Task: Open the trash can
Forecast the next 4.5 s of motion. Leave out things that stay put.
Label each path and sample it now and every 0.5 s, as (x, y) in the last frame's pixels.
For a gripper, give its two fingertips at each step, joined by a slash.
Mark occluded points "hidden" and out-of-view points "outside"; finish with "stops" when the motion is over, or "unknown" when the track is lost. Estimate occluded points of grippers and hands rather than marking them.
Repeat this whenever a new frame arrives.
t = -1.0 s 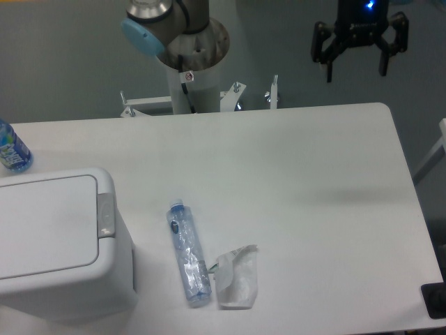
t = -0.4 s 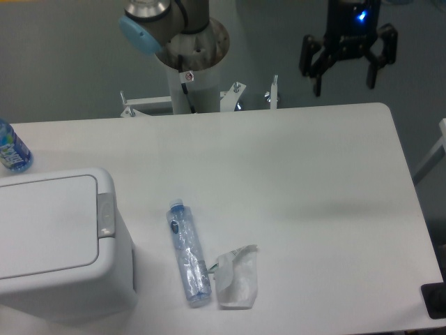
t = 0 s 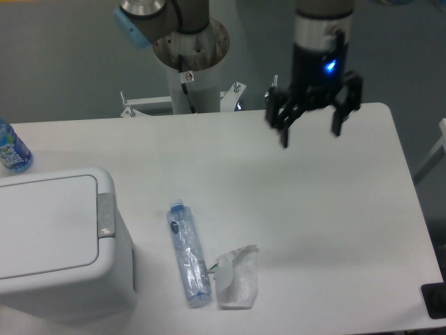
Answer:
white trash can lid: (46, 225) (46, 225) (46, 225) (46, 225) (46, 225) (46, 225) (39, 218) hidden hidden hidden
gripper: (334, 134)/(287, 146) (269, 178)/(221, 185) (219, 206)/(166, 209) (186, 212)/(132, 211) (175, 219)/(121, 217) (169, 220)/(116, 218) (165, 223)/(112, 220) (166, 224)/(112, 221) (220, 211)/(160, 211) (311, 177)/(255, 182)

